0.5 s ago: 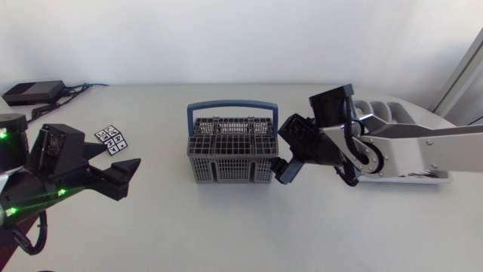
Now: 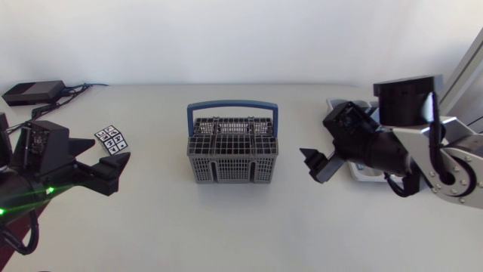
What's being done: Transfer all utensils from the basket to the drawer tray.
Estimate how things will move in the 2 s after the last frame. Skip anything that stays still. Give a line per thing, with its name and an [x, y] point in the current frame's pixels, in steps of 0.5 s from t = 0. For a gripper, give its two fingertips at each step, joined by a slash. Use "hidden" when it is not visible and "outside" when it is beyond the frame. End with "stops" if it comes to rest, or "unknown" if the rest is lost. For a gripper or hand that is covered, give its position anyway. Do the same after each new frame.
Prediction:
robot's left gripper: [95, 140]/[132, 155] [85, 136]/[125, 151] [75, 152]/[117, 162] [67, 167]/[108, 171] [60, 165]/[102, 167]
robot's right gripper: [299, 153]/[325, 126] [345, 146]/[379, 127] [362, 156]/[401, 139] [375, 160]/[420, 148] [380, 165]/[425, 160]

